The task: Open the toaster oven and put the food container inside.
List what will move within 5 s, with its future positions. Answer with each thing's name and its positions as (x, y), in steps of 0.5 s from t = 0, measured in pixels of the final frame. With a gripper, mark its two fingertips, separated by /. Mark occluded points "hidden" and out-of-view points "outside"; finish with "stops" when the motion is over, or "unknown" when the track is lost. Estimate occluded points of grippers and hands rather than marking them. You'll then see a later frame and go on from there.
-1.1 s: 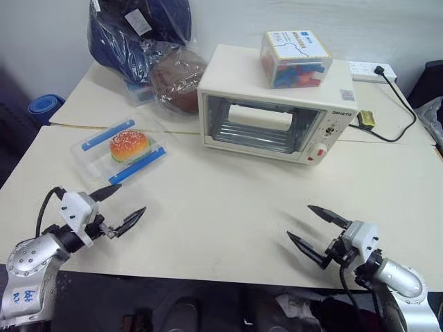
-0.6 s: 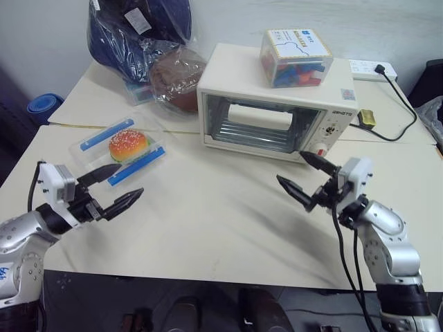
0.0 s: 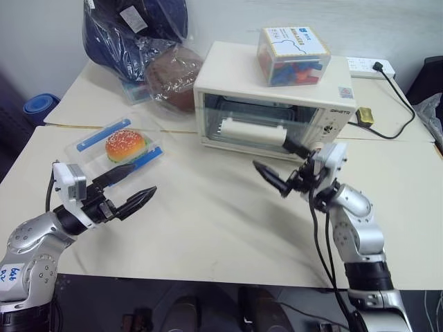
glass oven door with white handle: (254, 132) (250, 154) (247, 166) (244, 178) (247, 178) (250, 179) (242, 178) stops
clear food container with blue clips: (117, 151) (116, 151) (117, 152) (118, 152) (121, 151) (126, 150) (113, 151) (117, 151) (197, 153) (240, 159) (238, 157)
toy sesame hamburger: (126, 147) (125, 147) (126, 148) (127, 148) (129, 146) (134, 145) (122, 148) (124, 149) (199, 150) (243, 158) (241, 157)
left gripper: (136, 165)/(157, 187) (156, 168)/(174, 184) (182, 172)/(193, 183) (208, 176)/(212, 182) (129, 174)/(133, 182) (64, 172)/(66, 177) (84, 167)/(84, 170) (76, 160)/(76, 163) (154, 148)/(154, 152) (195, 142)/(196, 146) (172, 147)/(176, 151)
right gripper: (278, 138)/(253, 161) (293, 159)/(268, 185) (316, 167)/(289, 192) (339, 175)/(310, 200) (301, 176)/(281, 207) (275, 183)/(261, 219) (278, 184)/(262, 219) (287, 173)/(266, 206) (305, 177)/(280, 210) (308, 184)/(284, 213) (275, 198)/(267, 215)

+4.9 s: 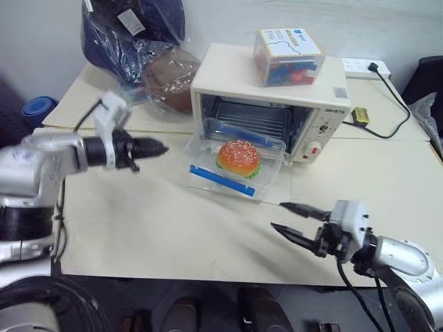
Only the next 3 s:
glass oven door with white handle: (242, 177) (252, 179) (248, 178) (246, 177) (248, 177) (247, 157) (254, 129)
clear food container with blue clips: (235, 159) (250, 149) (256, 127) (258, 120) (259, 123) (254, 122) (255, 121)
toy sesame hamburger: (238, 159) (254, 150) (262, 128) (264, 117) (265, 118) (260, 117) (262, 116)
left gripper: (164, 144)/(169, 149) (203, 159)/(205, 163) (218, 142)/(219, 145) (193, 146)/(194, 155) (165, 173)/(167, 209) (159, 161)/(168, 194) (140, 149)/(156, 178)
right gripper: (279, 203)/(270, 223) (257, 179)/(255, 184) (253, 150)/(252, 152) (271, 148)/(270, 150) (314, 196)/(314, 198) (300, 182)/(298, 184) (309, 136)/(306, 139)

